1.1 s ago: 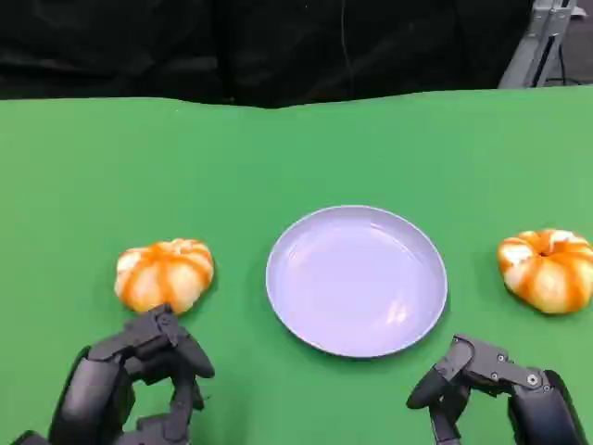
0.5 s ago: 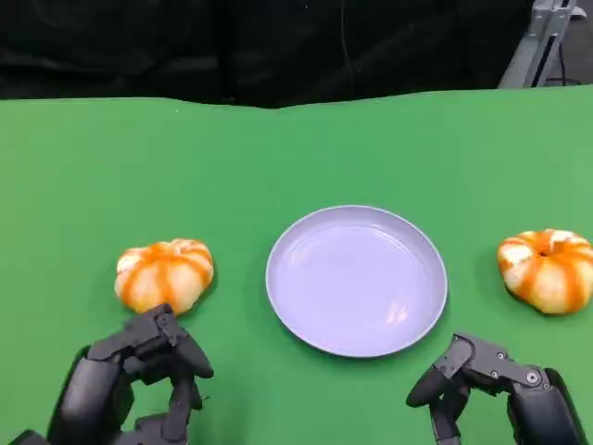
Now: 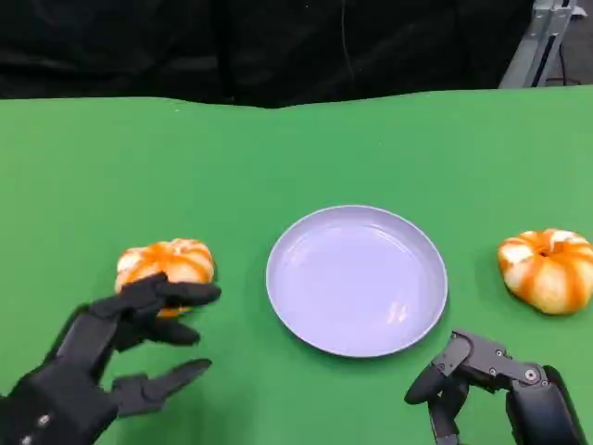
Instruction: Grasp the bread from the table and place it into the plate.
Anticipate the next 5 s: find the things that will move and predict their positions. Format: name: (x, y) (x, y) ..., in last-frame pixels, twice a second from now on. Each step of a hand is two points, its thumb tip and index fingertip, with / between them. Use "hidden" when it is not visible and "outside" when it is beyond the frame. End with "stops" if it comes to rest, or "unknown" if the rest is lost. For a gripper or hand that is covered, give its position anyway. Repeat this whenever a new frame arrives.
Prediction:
orange striped bread roll: (165, 276) (165, 276) (178, 273) (191, 270) (248, 250) (305, 231) (342, 282) (349, 294) stops
left robot hand: (210, 362)/(221, 292) (169, 323)/(184, 222) (183, 312)/(197, 241) (198, 301)/(209, 259) (250, 287)/(265, 241) (302, 273)/(321, 223) (325, 297)/(368, 239) (327, 302)/(377, 220) (303, 307)/(334, 217) (252, 332)/(277, 273) (191, 367)/(227, 360)
right robot hand: (434, 392)/(406, 400) (432, 390)/(405, 399) (429, 394)/(403, 402) (426, 399)/(400, 405) (425, 399)/(399, 405) (423, 399)/(397, 405) (423, 400)/(397, 407) (423, 400)/(397, 407) (423, 398)/(397, 405) (426, 397)/(400, 404) (432, 397)/(405, 405)

